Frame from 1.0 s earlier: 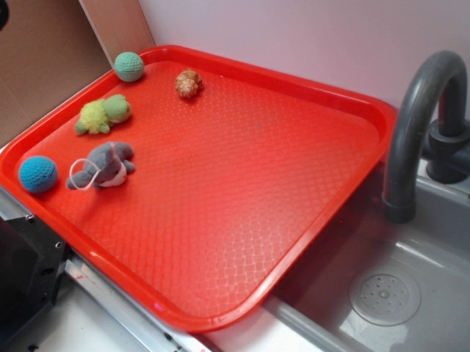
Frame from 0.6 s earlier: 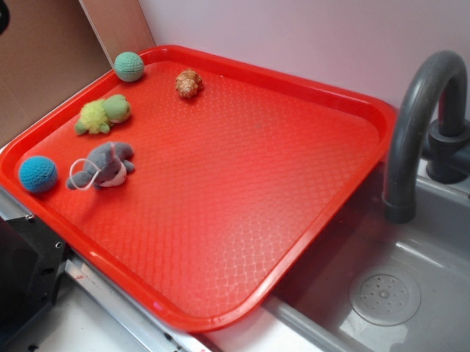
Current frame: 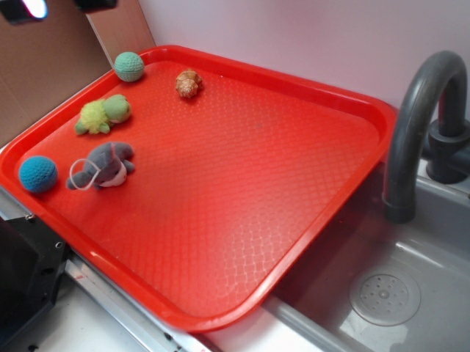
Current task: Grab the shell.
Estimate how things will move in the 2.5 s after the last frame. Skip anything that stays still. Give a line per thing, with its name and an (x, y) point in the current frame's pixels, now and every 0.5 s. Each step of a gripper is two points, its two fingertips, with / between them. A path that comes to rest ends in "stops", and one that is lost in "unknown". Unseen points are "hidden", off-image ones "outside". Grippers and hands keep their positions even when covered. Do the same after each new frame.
brown spiral seashell: (189, 84) (189, 84) (189, 84) (190, 83) (196, 81) (173, 94)
robot's right gripper: (49, 17)/(105, 9) (118, 23)/(167, 12) (158, 61)/(203, 55) (178, 86)/(221, 84) (189, 90)/(221, 91) (160, 74)/(194, 74)

